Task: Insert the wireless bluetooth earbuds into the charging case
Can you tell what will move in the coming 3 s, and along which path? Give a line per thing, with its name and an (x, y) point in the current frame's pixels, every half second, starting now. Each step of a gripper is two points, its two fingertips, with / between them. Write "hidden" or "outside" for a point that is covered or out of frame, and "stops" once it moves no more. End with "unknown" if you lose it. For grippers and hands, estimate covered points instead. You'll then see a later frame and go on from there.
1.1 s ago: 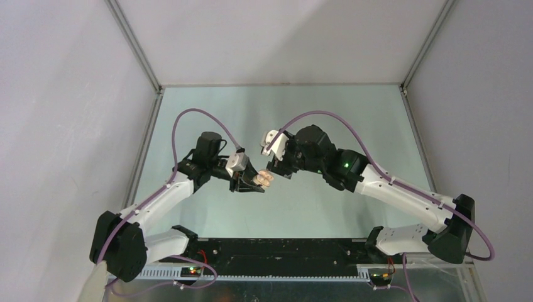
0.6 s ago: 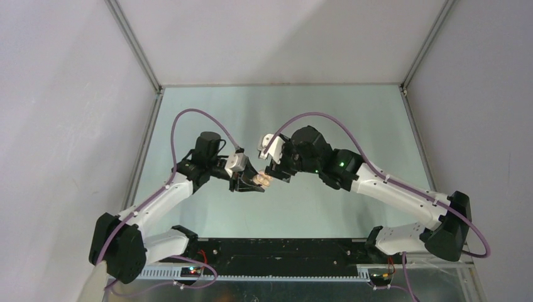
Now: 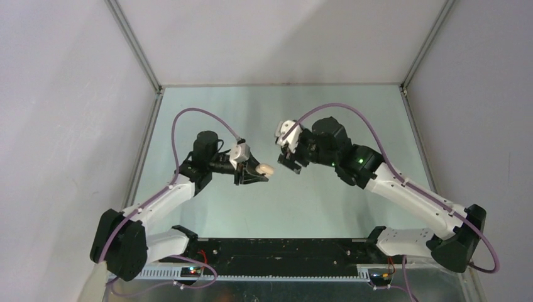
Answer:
pale pink earbud charging case: (265, 169) (267, 154) (267, 144) hidden (266, 143) stops
robot's left gripper: (269, 173)/(269, 179) (270, 159)/(272, 162) (267, 149)/(271, 149) (263, 153)/(270, 152) (257, 151)/(271, 151) (223, 121)/(240, 133) (175, 145)/(203, 156)
robot's right gripper: (279, 159)/(287, 138) (302, 132)/(320, 115) (303, 131)/(321, 115) (304, 131)/(321, 114) (309, 127)/(331, 109) (348, 132)/(377, 117) (347, 155)/(375, 143)

